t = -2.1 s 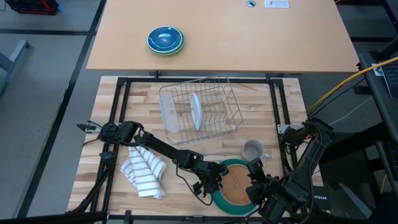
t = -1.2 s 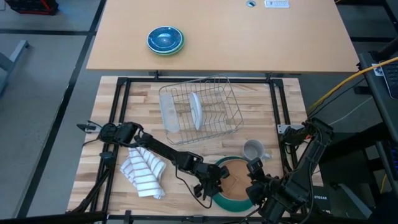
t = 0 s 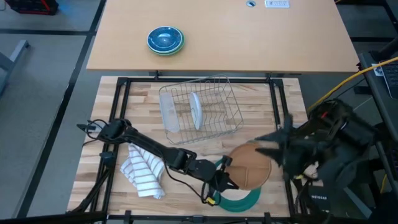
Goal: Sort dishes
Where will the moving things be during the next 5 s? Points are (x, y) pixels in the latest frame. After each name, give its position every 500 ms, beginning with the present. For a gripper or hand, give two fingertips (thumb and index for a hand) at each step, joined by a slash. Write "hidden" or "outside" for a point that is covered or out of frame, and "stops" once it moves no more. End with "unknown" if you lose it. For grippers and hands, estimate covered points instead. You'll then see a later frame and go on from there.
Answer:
brown divided wooden plate: (248, 166) (241, 136) (237, 110) (234, 97) (217, 75) (213, 80) (214, 92) (215, 103) (213, 104) (212, 105) (213, 108)
robot's left gripper: (239, 187)/(239, 187) (239, 159)/(239, 159) (243, 127)/(243, 127) (242, 113)/(242, 113) (226, 91)/(226, 91) (217, 96)/(217, 96) (215, 104)/(215, 104) (219, 109)/(219, 109) (217, 108)/(217, 108) (219, 112)/(219, 112) (220, 113)/(220, 113)
robot's right gripper: (255, 149)/(255, 139) (273, 104)/(278, 93) (284, 85)/(290, 75) (285, 84)/(291, 73) (285, 84)/(291, 74) (285, 84)/(291, 74) (278, 93)/(283, 85) (271, 102)/(276, 94) (265, 110)/(270, 103) (259, 119)/(263, 113) (256, 124)/(260, 118)

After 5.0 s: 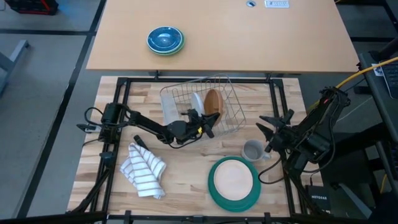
robot's right gripper: (256, 124)/(260, 118) (253, 129)/(256, 123) (252, 122)/(253, 116) (247, 115)/(247, 109) (248, 115)/(248, 109) (240, 123)/(239, 117) (240, 124)/(239, 117) (241, 120)/(240, 114) (242, 114)/(242, 107) (234, 103)/(236, 96) (218, 105)/(220, 99)

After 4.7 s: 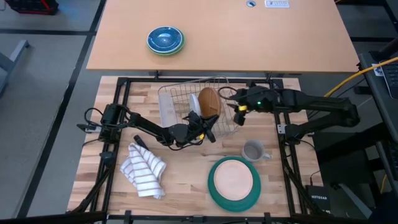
brown divided wooden plate: (210, 105) (210, 105) (210, 106) (210, 106) (210, 108) (210, 108) (210, 108) (213, 108) (216, 110) (219, 113) (220, 114)
robot's left gripper: (218, 116)/(218, 116) (219, 117)/(219, 117) (219, 117)/(219, 117) (220, 118)/(220, 118) (220, 120)/(220, 120) (220, 121)/(220, 121) (220, 120)/(220, 120) (219, 120)/(219, 120) (218, 121)/(219, 121) (223, 123)/(223, 123) (222, 125)/(222, 125)
robot's right gripper: (227, 104)/(230, 97) (216, 104)/(219, 98) (217, 101)/(221, 96) (215, 107)/(218, 101) (214, 109)/(217, 103) (214, 110)/(216, 104) (216, 106)/(218, 100) (228, 105)/(231, 99) (231, 109)/(234, 103) (236, 105)/(238, 98) (231, 102)/(231, 95)

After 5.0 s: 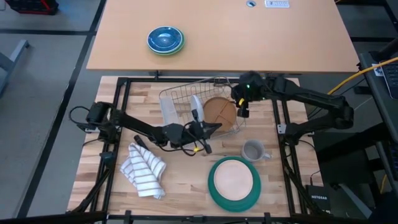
brown divided wooden plate: (220, 114) (220, 114) (220, 114) (220, 114) (220, 114) (221, 114) (223, 109) (223, 100) (221, 101) (223, 105) (220, 110)
robot's left gripper: (222, 125)/(222, 125) (207, 121)/(207, 121) (202, 119)/(202, 119) (200, 120)/(200, 120) (200, 120)/(200, 120) (200, 120)/(200, 120) (200, 120)/(200, 120) (207, 114)/(207, 114) (205, 104)/(205, 104) (209, 101)/(210, 102) (206, 90)/(210, 96)
robot's right gripper: (231, 102)/(231, 95) (226, 99)/(226, 93) (221, 96)/(222, 91) (223, 99)/(223, 94) (223, 100)/(223, 96) (223, 98)/(223, 98) (225, 91)/(225, 91) (226, 80)/(226, 80) (223, 81)/(223, 81) (223, 83)/(223, 83) (218, 91)/(218, 91)

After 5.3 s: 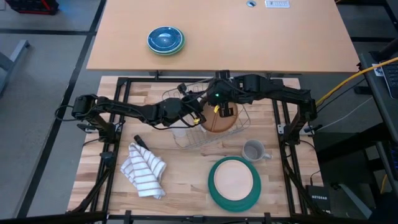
brown divided wooden plate: (218, 114) (216, 114) (215, 111) (215, 107) (218, 99) (213, 92) (213, 94) (215, 99) (217, 104) (215, 106) (213, 108)
robot's left gripper: (206, 91)/(209, 96) (206, 92)/(207, 94) (206, 90)/(206, 90) (206, 86)/(206, 87) (209, 78)/(209, 78) (209, 70)/(209, 70) (214, 68)/(214, 68) (222, 80)/(222, 80) (224, 92)/(224, 92) (221, 93)/(221, 93) (219, 99)/(219, 99)
robot's right gripper: (216, 93)/(216, 93) (213, 93)/(213, 93) (211, 93)/(211, 93) (204, 83)/(204, 83) (215, 59)/(215, 59) (227, 56)/(227, 56) (241, 66)/(241, 66) (242, 67)/(242, 67) (238, 73)/(238, 73) (236, 73)/(236, 72) (229, 74)/(229, 74)

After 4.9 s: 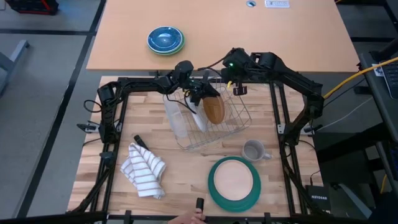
human hand: (200, 210)/(204, 217) (199, 211)/(203, 217) (198, 215)/(204, 220) (198, 217)/(203, 221) (193, 220)/(200, 223) (190, 221)/(197, 223) (190, 221)/(197, 223) outside outside outside outside
robot's left gripper: (220, 98)/(220, 98) (219, 99)/(219, 100) (220, 101)/(220, 103) (223, 99)/(221, 102) (222, 97)/(220, 101) (220, 99)/(218, 103) (222, 96)/(220, 101) (219, 101)/(217, 104) (216, 104)/(214, 106) stops
robot's right gripper: (231, 72)/(231, 72) (229, 78)/(229, 78) (228, 82)/(228, 82) (226, 84)/(226, 84) (224, 91)/(223, 91) (221, 93)/(221, 93) stops

